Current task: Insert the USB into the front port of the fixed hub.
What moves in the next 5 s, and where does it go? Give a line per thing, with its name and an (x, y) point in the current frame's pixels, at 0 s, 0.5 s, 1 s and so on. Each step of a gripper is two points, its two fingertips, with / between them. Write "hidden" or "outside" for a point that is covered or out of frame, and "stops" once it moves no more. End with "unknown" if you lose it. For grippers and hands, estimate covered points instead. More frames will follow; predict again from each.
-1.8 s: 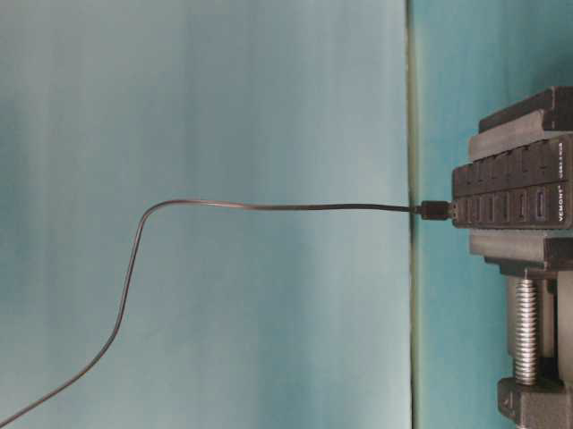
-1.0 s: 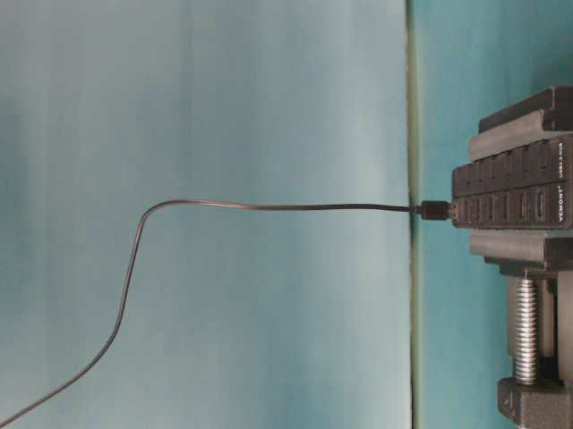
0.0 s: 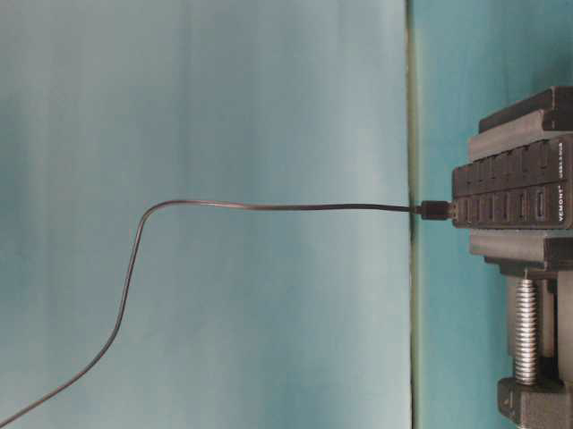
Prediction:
black robot gripper: outside (269, 10)/(272, 7) (298, 57)/(301, 55) (333, 109)/(335, 107) (374, 153)/(377, 150) (393, 168)/(395, 165) (403, 177)/(405, 173) (411, 176)/(413, 174) (423, 201)/(419, 197) (433, 215)/(424, 209) (438, 220)/(426, 213)

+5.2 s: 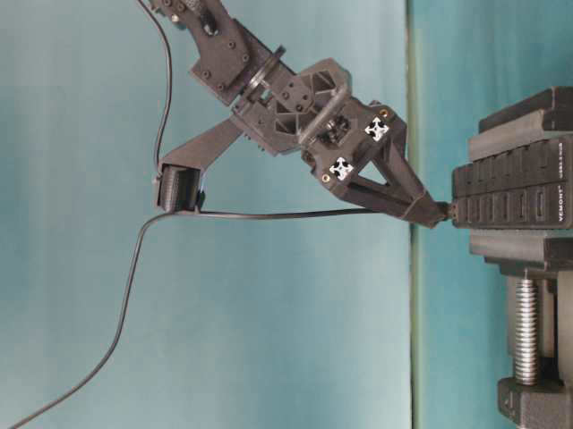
black USB cable plug: (439, 211) (439, 211) (439, 212) (439, 213) (434, 214) (410, 218) (378, 213) (350, 204) (361, 202) (412, 205) (473, 206)
black robot gripper: (439, 222)/(427, 214) (436, 219)/(429, 214) (431, 219)/(429, 215) (429, 220)/(428, 216) (423, 221)/(422, 217) (394, 223)/(395, 219) (362, 218)/(363, 213) (330, 208)/(333, 204) (342, 206)/(344, 201) (391, 211)/(391, 206) (453, 214)/(451, 207)

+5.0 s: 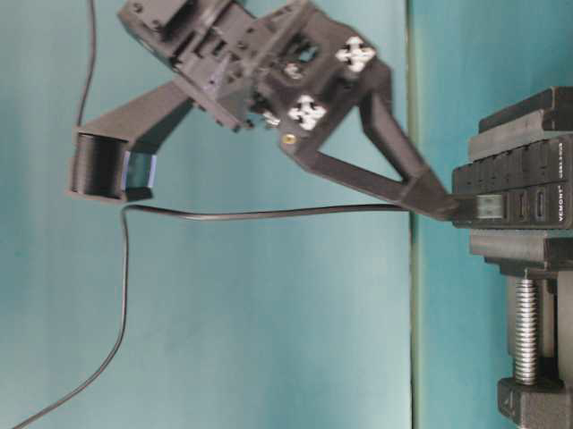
black USB cable plug: (473, 206) (507, 205) (510, 206) (517, 205) (523, 206) (524, 206) (527, 205) stops
black robot gripper: (453, 214)/(450, 207) (489, 213)/(484, 206) (491, 214)/(485, 207) (499, 211)/(493, 205) (506, 214)/(500, 207) (510, 216)/(503, 209) (516, 216)/(509, 209) (523, 215)/(516, 207) (525, 215)/(517, 207) (528, 216)/(518, 207) (559, 215)/(527, 202)

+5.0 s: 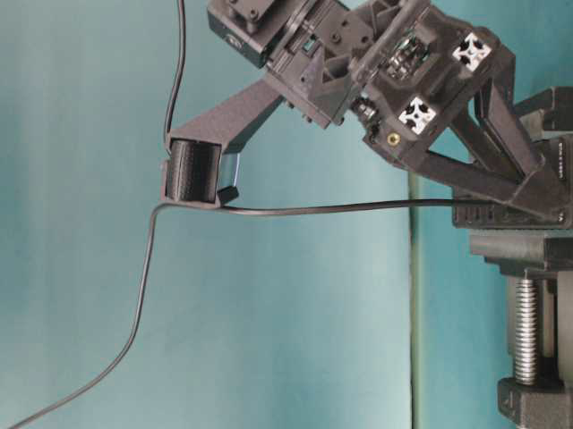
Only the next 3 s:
black robot gripper: (563, 214)/(530, 202) (515, 215)/(498, 203) (457, 167)/(444, 162) (408, 123)/(400, 123) (372, 92)/(373, 86) (352, 73)/(356, 64) (355, 72)/(359, 63)

